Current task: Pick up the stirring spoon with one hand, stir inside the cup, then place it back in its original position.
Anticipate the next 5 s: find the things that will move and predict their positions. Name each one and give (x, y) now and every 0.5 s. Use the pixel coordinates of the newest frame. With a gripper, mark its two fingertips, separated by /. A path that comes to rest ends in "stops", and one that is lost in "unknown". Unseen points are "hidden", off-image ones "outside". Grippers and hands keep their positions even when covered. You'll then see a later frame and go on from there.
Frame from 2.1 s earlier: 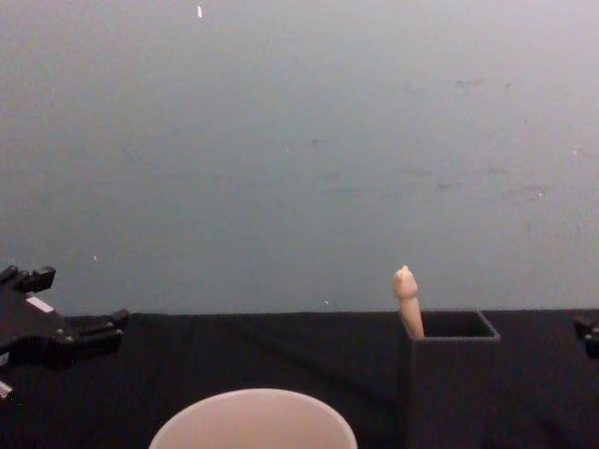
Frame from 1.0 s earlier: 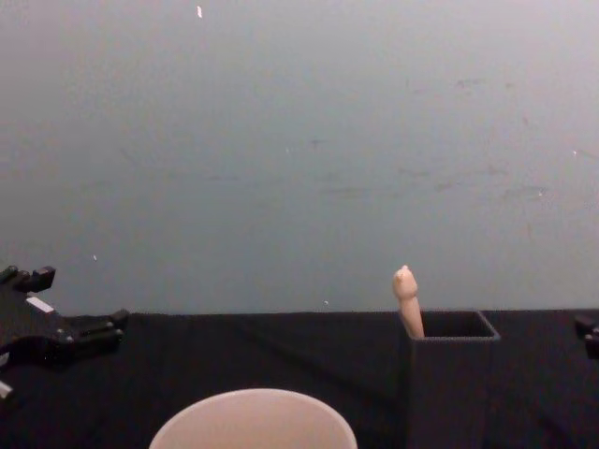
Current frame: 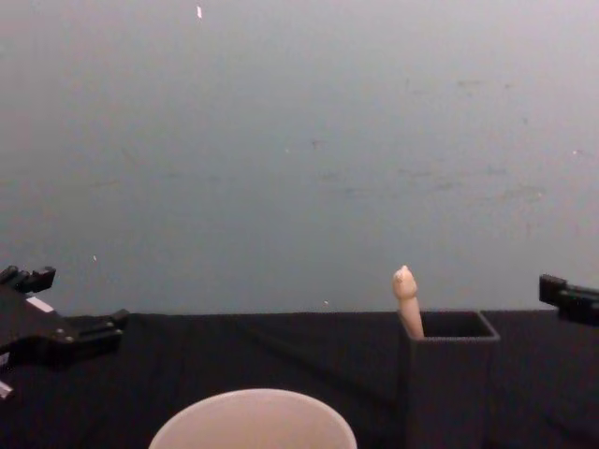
wooden-handled spoon: (418, 352) (418, 352) (418, 352) (418, 352) (418, 352) (419, 351) (422, 350) (426, 348) (424, 329) (416, 288) (402, 241)
robot's right gripper: (548, 285)/outside (457, 309)/(516, 280) (390, 317)/(448, 287) (372, 313)/(431, 283) (369, 310)/(427, 280) (373, 307)/(422, 282) (389, 299)/(409, 288) (395, 297)/(405, 291) (390, 274)/(400, 269) (408, 202)/(419, 198) (422, 124)/(434, 121)

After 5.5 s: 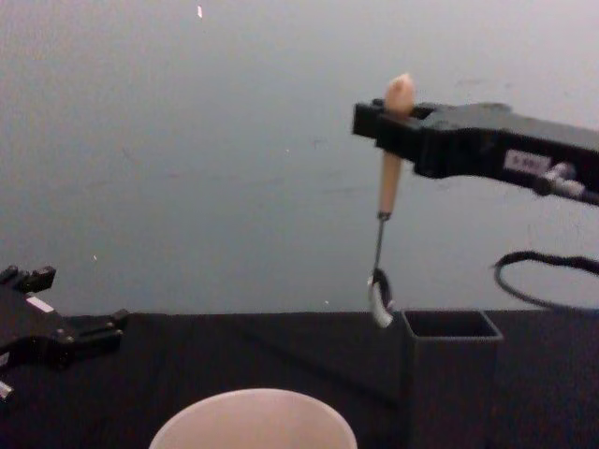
wooden-handled spoon: (388, 195) (317, 262) (272, 317) (257, 356) (258, 380) (265, 388) (273, 393) (287, 393) (299, 391) (293, 413) (256, 427)
robot's right gripper: (359, 118)/(371, 114) (282, 183)/(295, 178) (246, 232)/(259, 225) (231, 276)/(244, 269) (235, 304)/(248, 296) (240, 315)/(252, 307) (252, 318)/(264, 310) (271, 309)/(283, 301) (279, 310)/(291, 302) (270, 327)/(282, 317) (227, 339)/(240, 328)

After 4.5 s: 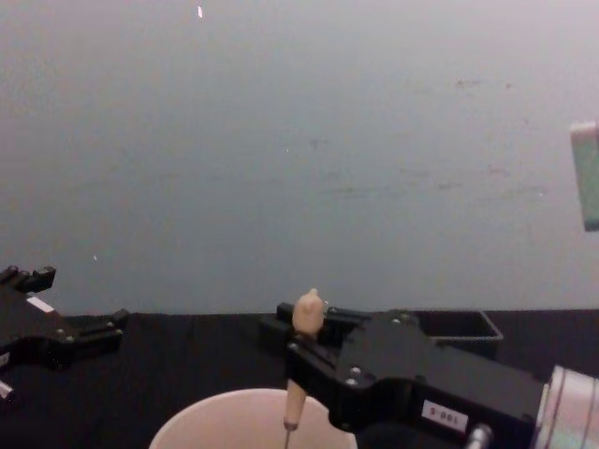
wooden-handled spoon: (293, 413) (256, 427) (250, 404) (260, 389) (290, 387) (299, 401) (265, 423) (234, 420) (250, 404) (268, 391) (292, 386)
robot's right gripper: (270, 327)/(282, 317) (227, 339)/(240, 328) (209, 328)/(222, 318) (236, 313)/(249, 304) (271, 306)/(282, 298) (279, 321)/(291, 312) (238, 338)/(251, 327) (197, 339)/(210, 328) (213, 324)/(226, 315) (249, 320)/(261, 311) (278, 310)/(289, 302)

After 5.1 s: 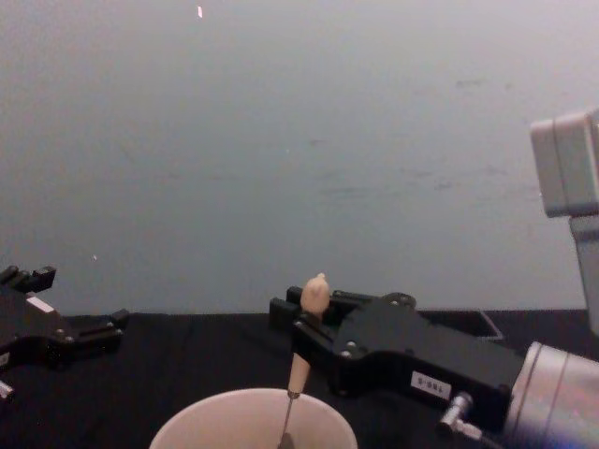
wooden-handled spoon: (297, 384) (287, 402) (277, 419) (250, 411) (239, 392) (266, 376) (286, 374) (283, 367) (285, 323) (300, 256) (347, 207)
robot's right gripper: (280, 308)/(292, 300) (288, 320)/(300, 311) (265, 336)/(278, 325) (219, 331)/(232, 320) (210, 316)/(223, 307) (254, 301)/(266, 294) (271, 299)/(283, 292) (266, 301)/(278, 294) (268, 246)/(281, 239) (281, 184)/(294, 178) (338, 118)/(350, 114)

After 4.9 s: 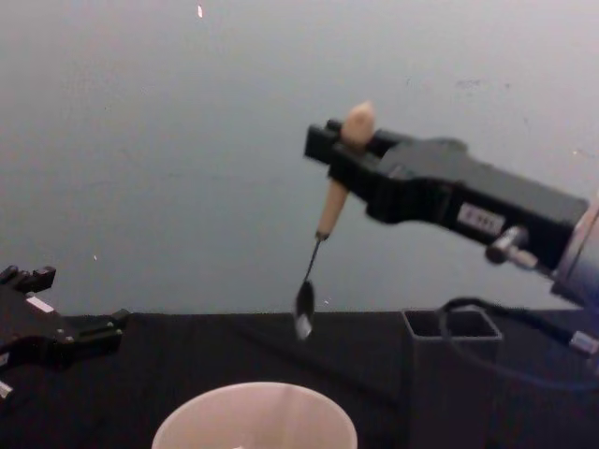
wooden-handled spoon: (328, 219) (422, 157) (464, 196) (466, 243) (458, 296) (450, 334) (446, 349) (441, 362) (431, 368) (426, 369) (426, 369)
robot's right gripper: (318, 138)/(330, 134) (419, 79)/(432, 76) (461, 124)/(473, 120) (464, 159)/(476, 155) (446, 222)/(459, 217) (432, 270)/(445, 264) (428, 287)/(441, 282) (425, 288)/(443, 280) (406, 294)/(457, 271) (397, 299)/(466, 267) (398, 220)/(467, 194)

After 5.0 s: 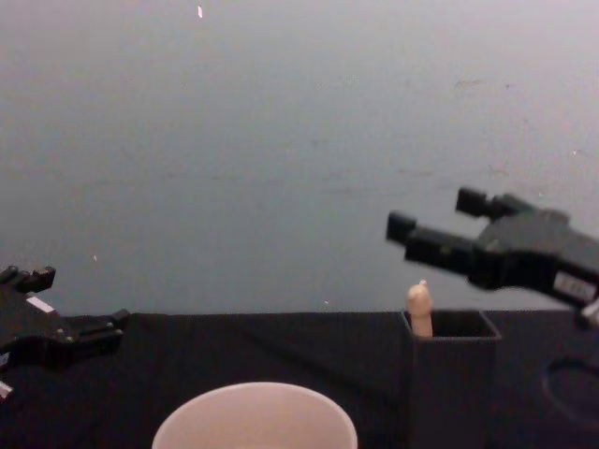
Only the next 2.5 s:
robot's right gripper: (398, 220)/(467, 194) (498, 220)/(574, 201) (506, 316)/(580, 294) (505, 312)/(580, 290) (506, 309)/(580, 288) unknown

